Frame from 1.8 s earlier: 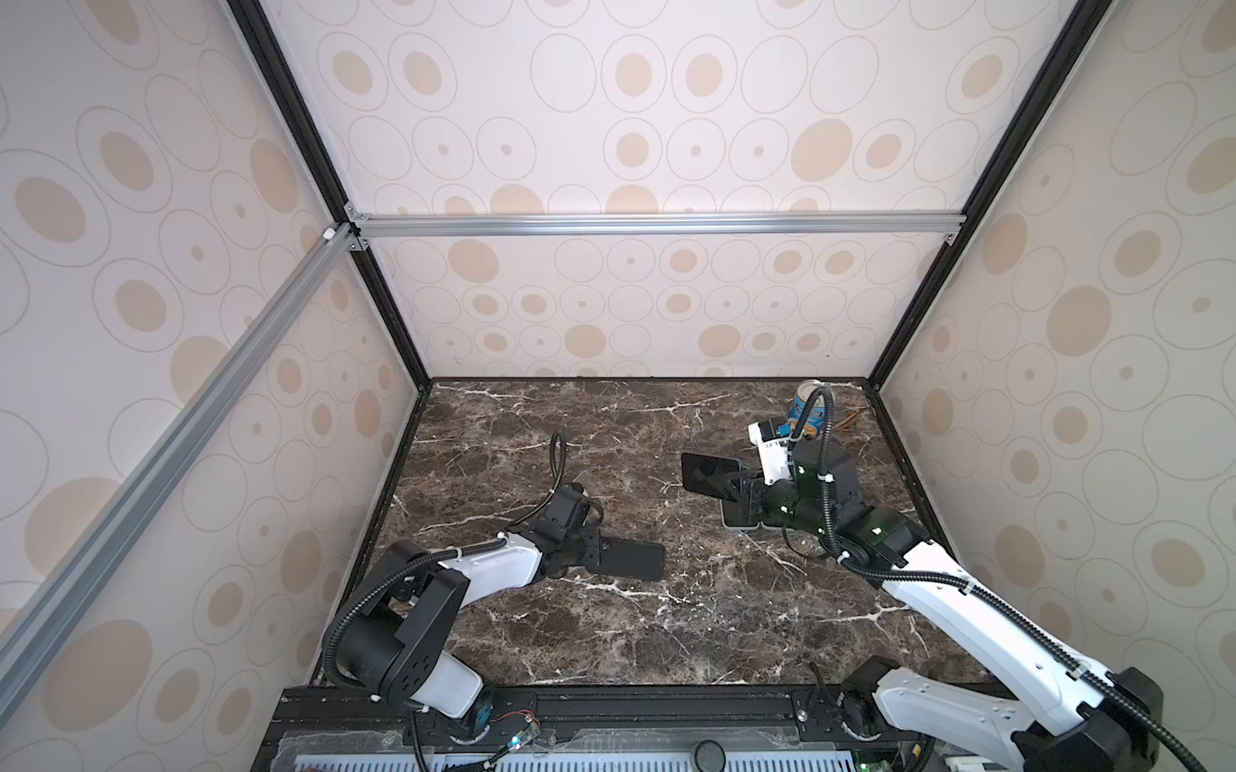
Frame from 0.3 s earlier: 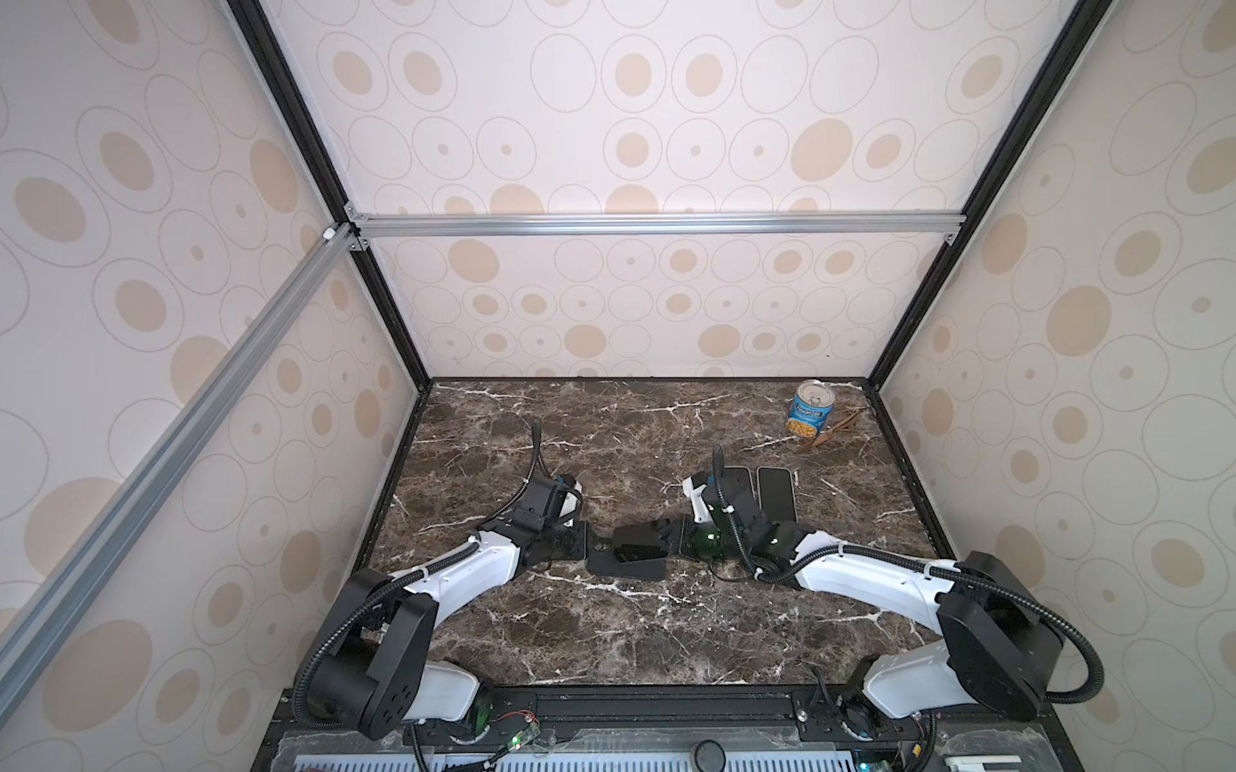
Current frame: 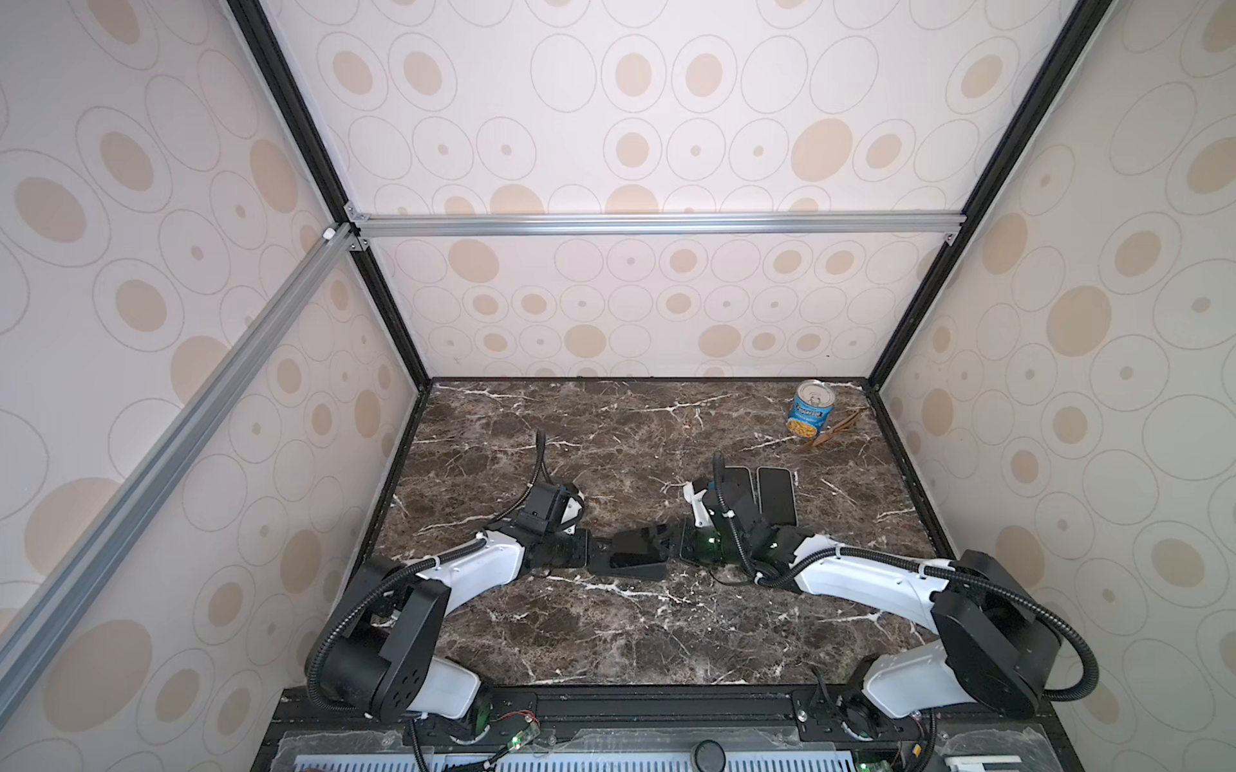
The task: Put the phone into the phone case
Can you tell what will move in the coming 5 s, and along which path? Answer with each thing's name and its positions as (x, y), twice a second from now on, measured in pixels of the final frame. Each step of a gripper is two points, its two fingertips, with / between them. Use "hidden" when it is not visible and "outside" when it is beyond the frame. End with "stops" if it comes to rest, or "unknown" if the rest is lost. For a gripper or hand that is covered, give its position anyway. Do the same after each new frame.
robot's left gripper: (585, 551)/(598, 550) (590, 554)/(602, 552) (594, 554)/(606, 553) (595, 552)/(607, 550) (595, 552)/(607, 550) (599, 553)/(611, 552) (604, 557)/(615, 556) stops
robot's right gripper: (655, 543)/(657, 544) (653, 549)/(654, 550) (650, 552)/(651, 553) (646, 554)/(647, 555) (647, 553)/(648, 554) (650, 556)/(658, 561) (652, 557)/(669, 564) (657, 545)/(682, 550) (675, 542)/(693, 543) (673, 561)/(685, 562) (675, 568)/(685, 568)

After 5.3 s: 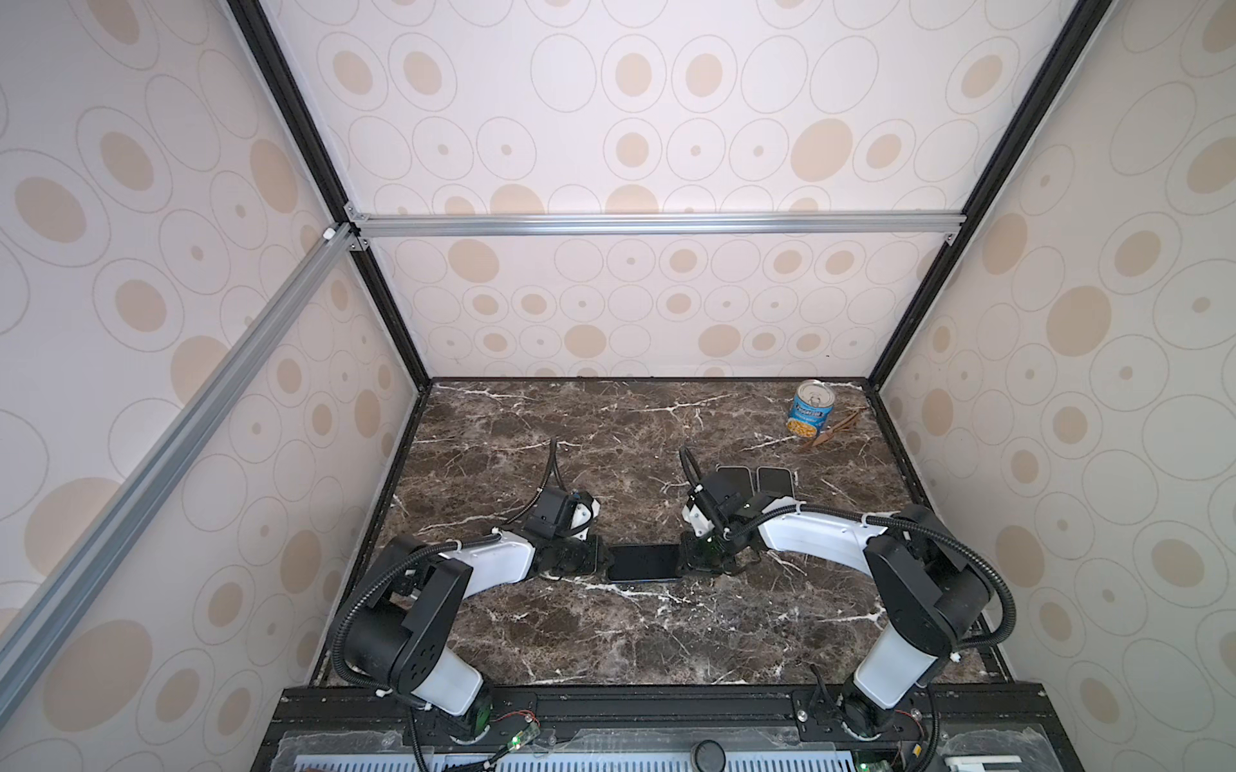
robot's right gripper: (676, 572)/(683, 573) (678, 572)/(684, 572) (679, 557)/(687, 557) (678, 561)/(683, 561) (680, 562)/(683, 562) (680, 561)/(685, 560) (684, 546)/(696, 543) (689, 570)/(697, 569) (679, 569)/(683, 569) stops

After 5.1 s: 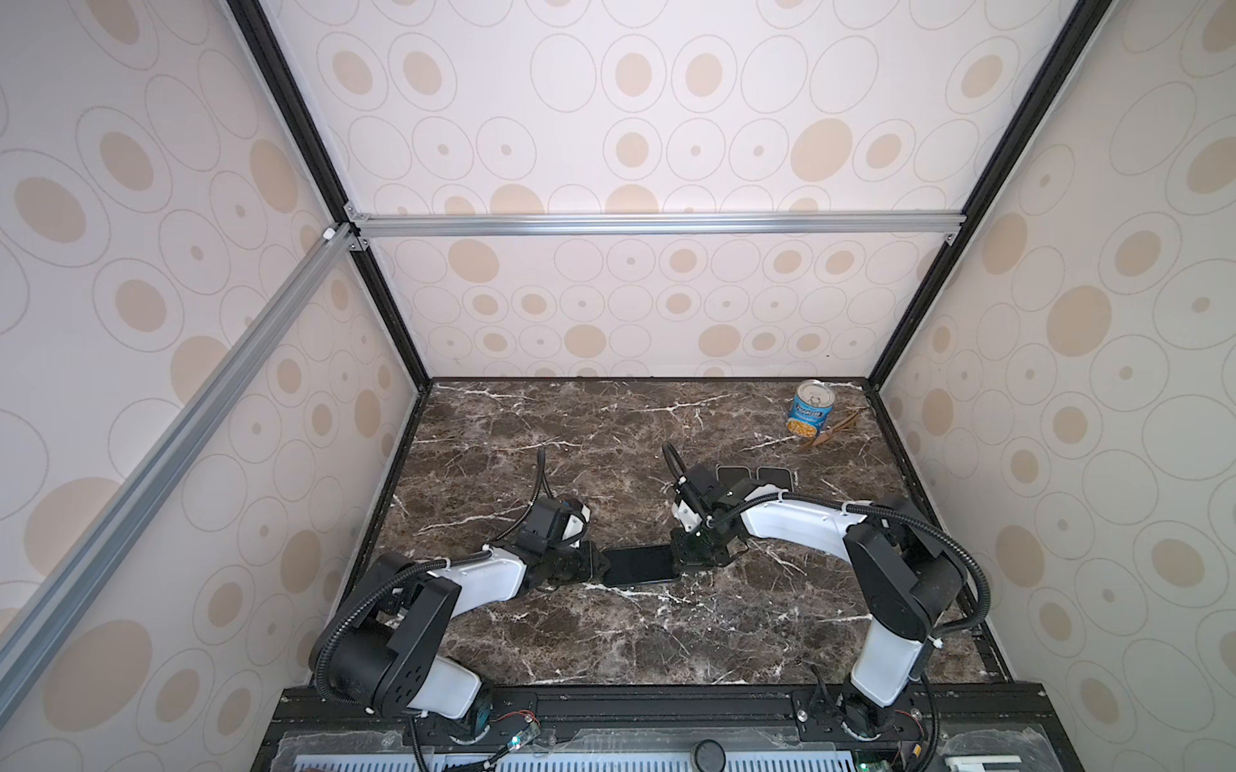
robot's left gripper: (603, 568)/(610, 566) (604, 567)/(609, 566) (602, 565)/(607, 564) (602, 565)/(607, 563) (602, 564)/(607, 563) (601, 562)/(606, 561) (560, 502)/(580, 502) (531, 508)/(561, 509) stops
robot's right gripper: (677, 576)/(681, 576) (676, 576)/(681, 575) (679, 565)/(687, 563) (674, 559)/(679, 558) (676, 564)/(680, 563) (671, 559)/(678, 557) (634, 544)/(654, 506) (645, 589)/(643, 544) (644, 585)/(642, 548) (644, 582)/(644, 548) (645, 561)/(656, 531)

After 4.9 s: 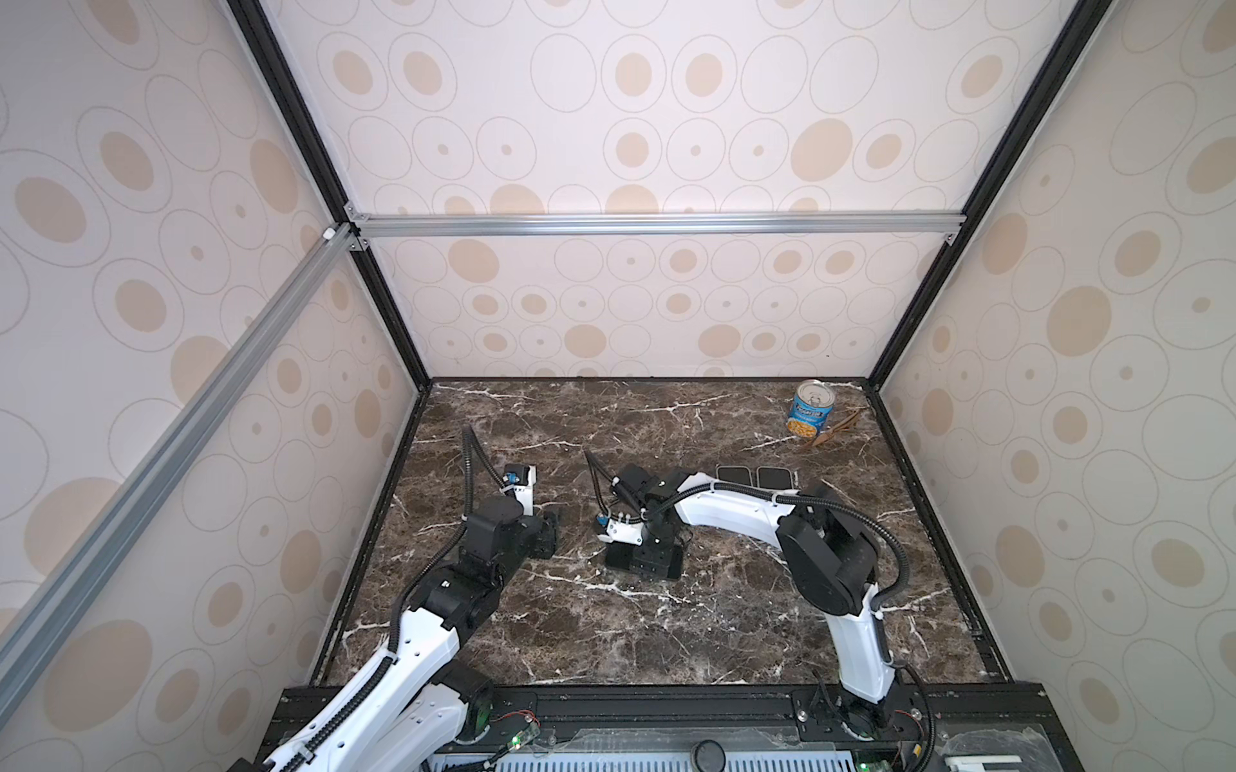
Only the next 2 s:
black smartphone: (643, 558) (660, 522) (674, 494) stops
black phone case: (643, 560) (660, 524) (674, 496) stops
robot's left gripper: (529, 507)/(559, 509) (529, 507)/(558, 506) (528, 495)/(557, 490) (447, 477)/(487, 461) (452, 488)/(490, 478)
robot's right gripper: (645, 573)/(652, 541) (656, 507)/(686, 497) (653, 495)/(695, 496) (733, 419)/(784, 421) (772, 478)/(817, 471)

